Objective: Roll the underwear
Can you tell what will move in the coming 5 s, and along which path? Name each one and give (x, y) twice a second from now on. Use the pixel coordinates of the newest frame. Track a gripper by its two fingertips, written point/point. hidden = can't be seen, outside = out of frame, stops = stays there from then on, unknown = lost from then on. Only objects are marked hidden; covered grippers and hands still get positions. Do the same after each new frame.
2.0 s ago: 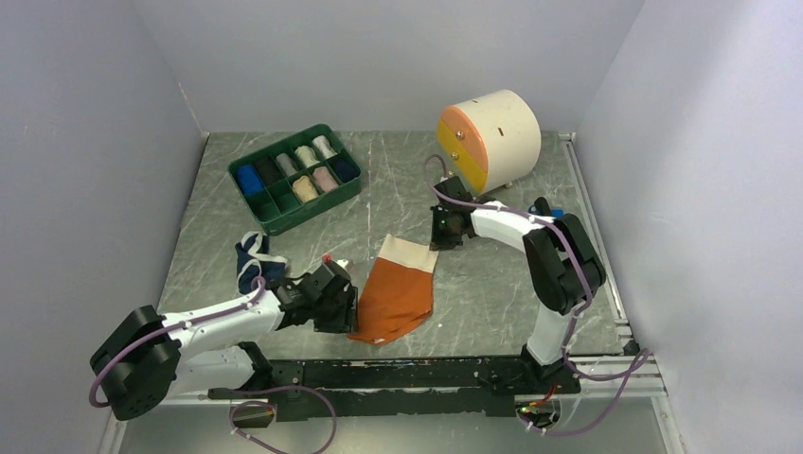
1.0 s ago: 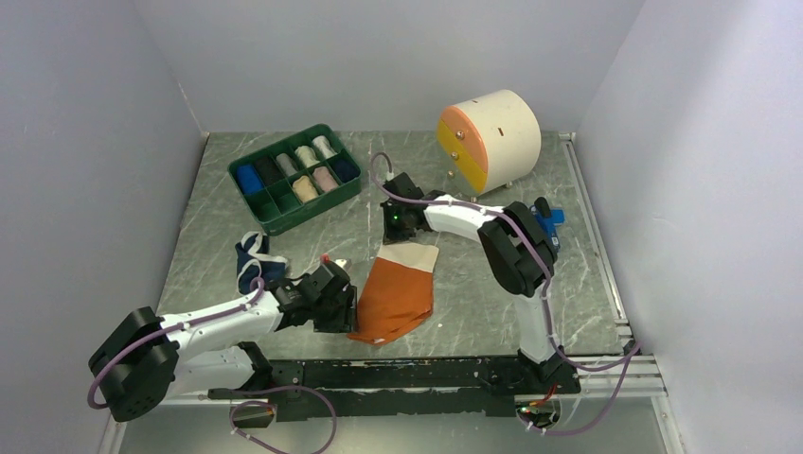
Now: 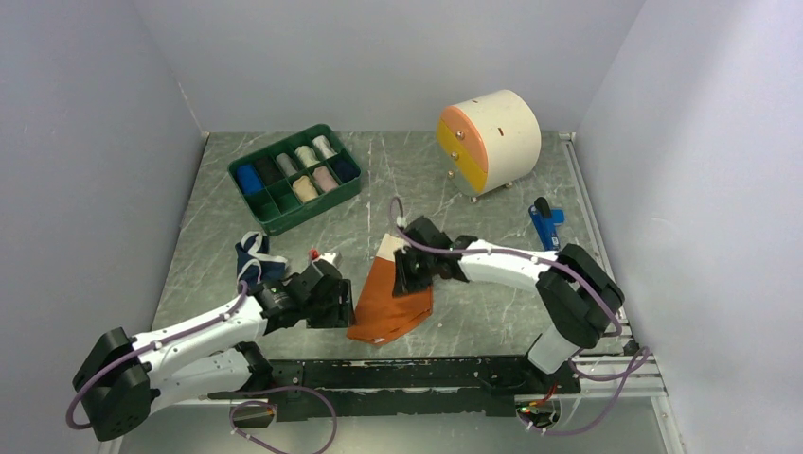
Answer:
robot's left gripper: (334, 322)/(356, 321) (339, 316)/(360, 314) (360, 323)/(369, 324) (359, 336)/(367, 336) (351, 337)/(365, 338) (374, 317)/(386, 318) (372, 336)/(381, 337) (377, 324)/(392, 328) (392, 311)/(407, 316) (399, 312)/(414, 317) (410, 308)/(426, 315)
robot's right gripper: (393, 293)/(395, 293) (401, 315)/(402, 315) (388, 264)/(389, 264) (383, 245)/(384, 245) (382, 241)/(384, 241) (400, 263)/(402, 263) (411, 283)/(412, 283) (413, 273)/(418, 273) (431, 251)/(442, 253) (431, 255)/(437, 257) (431, 254)/(433, 254)

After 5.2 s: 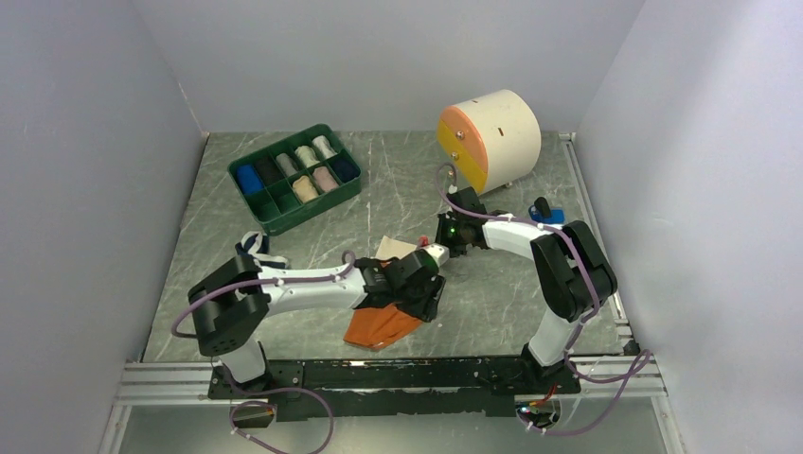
robot's left gripper: (419, 307)/(435, 315) (424, 307)/(438, 315) (421, 309)/(432, 317) (428, 310)/(431, 313) (433, 310)/(433, 310) (430, 296)/(430, 296) (411, 296)/(411, 296) (398, 296)/(398, 296) (383, 294)/(383, 294) (373, 300)/(373, 300) (371, 299)/(371, 299)
robot's right gripper: (431, 254)/(433, 254) (432, 254)/(433, 254) (432, 254)/(433, 254) (432, 255)/(433, 255) (430, 251)/(431, 251) (427, 245)/(428, 245) (421, 239)/(421, 239) (407, 236)/(407, 236) (392, 239)/(392, 239) (387, 241)/(387, 241) (383, 240)/(392, 240)

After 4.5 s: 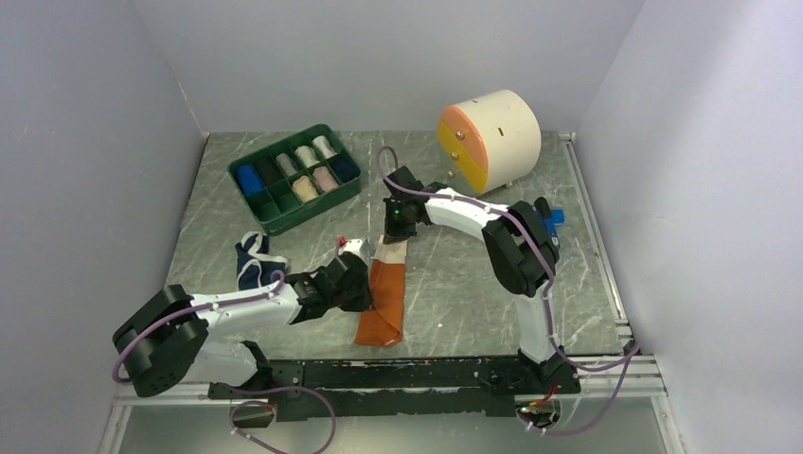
robot's left gripper: (373, 300)/(373, 300) (371, 299)/(371, 299) (370, 300)/(370, 300) (370, 300)/(370, 300) (366, 295)/(374, 296) (352, 292)/(368, 292) (334, 303)/(355, 301) (332, 310)/(355, 307) (349, 337)/(367, 335) (353, 340)/(356, 339) (346, 329)/(346, 329)
robot's right gripper: (386, 241)/(387, 241) (383, 240)/(392, 241) (389, 235)/(393, 236) (406, 249)/(409, 249) (402, 241)/(404, 241) (397, 246)/(399, 246) (393, 240)/(397, 240) (388, 248)/(393, 247) (408, 246)/(416, 245) (408, 247)/(415, 246) (384, 237)/(394, 233)

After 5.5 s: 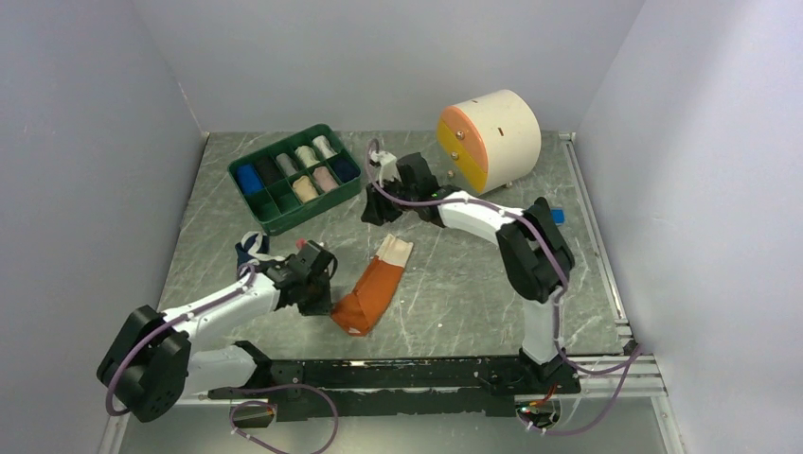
orange underwear with cream waistband: (374, 287) (364, 280) (358, 273) (359, 273) stops
robot's left gripper: (330, 311)/(330, 311) (312, 281)/(312, 281) (303, 278)/(303, 278) (293, 262)/(316, 260) (307, 278)/(332, 273) (314, 286)/(337, 281) (315, 287)/(338, 282) (315, 286)/(338, 281) (316, 285)/(339, 280) stops
robot's right gripper: (363, 219)/(371, 214) (369, 237)/(378, 233) (382, 240)/(389, 237) (394, 247)/(400, 244) (398, 247)/(408, 242) (393, 241)/(403, 231) (399, 251)/(404, 237) (396, 235)/(401, 220) (399, 251)/(401, 232) (400, 258)/(401, 245) (402, 252)/(402, 251)

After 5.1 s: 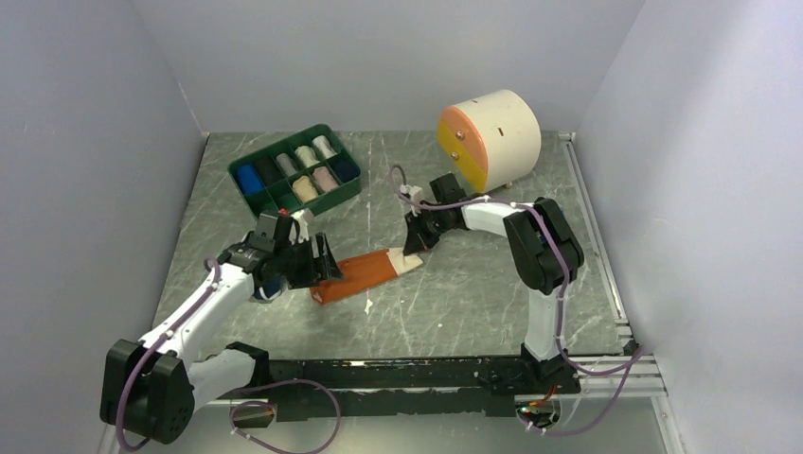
orange underwear with cream waistband: (365, 273) (384, 275) (398, 281) (400, 280) (399, 274) (398, 268) stops
robot's left gripper: (320, 282)/(343, 276) (324, 295)/(347, 285) (338, 287)/(355, 272) (355, 268)/(360, 263) (365, 245)/(365, 245) (367, 226)/(378, 223) (341, 241)/(364, 237) (333, 263)/(358, 258) (334, 294)/(358, 285) (338, 300)/(361, 291) (341, 303)/(363, 295)
robot's right gripper: (406, 253)/(407, 253) (432, 285)/(432, 285) (439, 305)/(440, 305) (438, 306)/(440, 307) (434, 303)/(446, 308) (421, 244)/(431, 245) (392, 215)/(394, 215) (385, 212)/(389, 212) (396, 219)/(414, 218) (415, 302)/(430, 305) (415, 307)/(418, 308)

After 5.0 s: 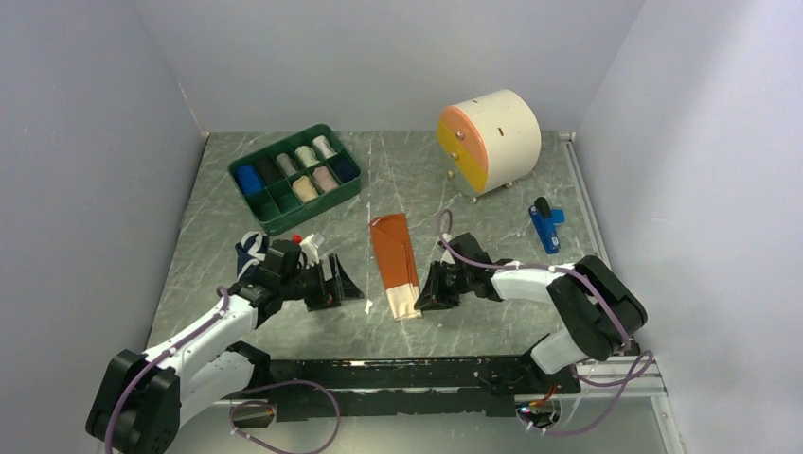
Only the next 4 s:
robot's left gripper: (341, 302)/(363, 295) (354, 317)/(376, 309) (374, 318)/(389, 309) (384, 314)/(390, 311) (373, 311)/(373, 311) (347, 311)/(365, 307) (321, 313)/(345, 305) (315, 310)/(340, 301) (316, 310)/(340, 300)
robot's right gripper: (415, 307)/(418, 308) (411, 313)/(412, 313) (409, 315)/(409, 315) (408, 315)/(408, 316) (400, 295)/(410, 294) (393, 308)/(394, 289) (389, 328)/(382, 311) (383, 329)/(377, 315) (378, 325)/(377, 321)

